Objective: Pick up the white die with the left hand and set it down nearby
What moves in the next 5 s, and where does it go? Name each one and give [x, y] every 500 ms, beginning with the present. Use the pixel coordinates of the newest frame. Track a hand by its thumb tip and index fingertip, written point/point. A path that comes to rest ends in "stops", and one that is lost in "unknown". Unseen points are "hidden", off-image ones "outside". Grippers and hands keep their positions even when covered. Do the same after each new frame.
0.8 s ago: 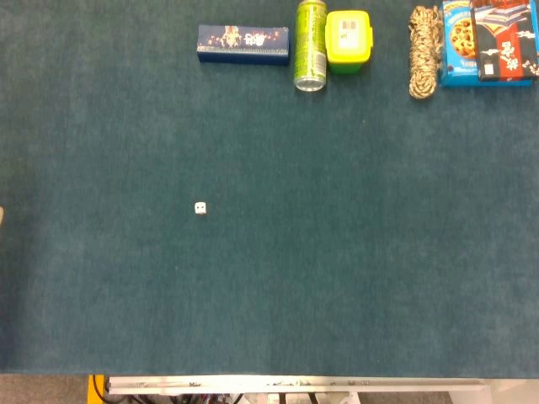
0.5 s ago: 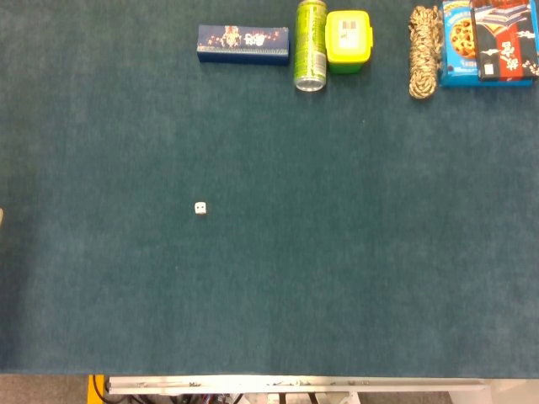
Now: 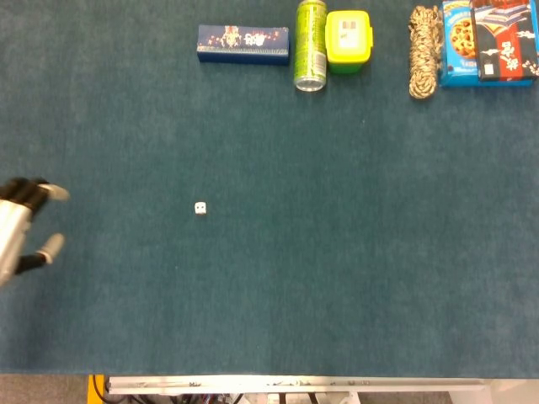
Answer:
small white die: [200, 208] [200, 208] [200, 208] [200, 208] [200, 208] [200, 206] [198, 201] [196, 196] [198, 190] stops
left robot hand: [60, 237]/[67, 196] [100, 238]/[132, 228] [137, 234]/[164, 230] [169, 228]/[192, 230] [182, 219]/[203, 221] [181, 214]/[200, 216] [176, 207]/[195, 209] [175, 200]/[194, 202] [180, 192]/[198, 193] [189, 198]/[207, 199] [193, 196]/[212, 193]

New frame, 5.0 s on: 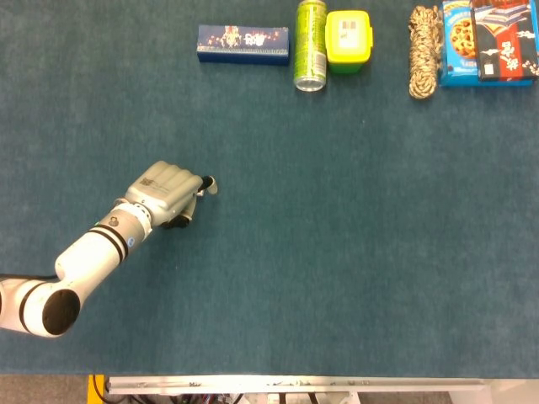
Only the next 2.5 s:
small white die: [198, 190] [198, 190] [192, 188] [185, 187] stops
left robot hand: [193, 196]/[212, 193] [186, 196]/[205, 193] [179, 193]/[197, 192] [171, 191]/[189, 189] [151, 186]/[174, 173] [131, 181]/[161, 152]

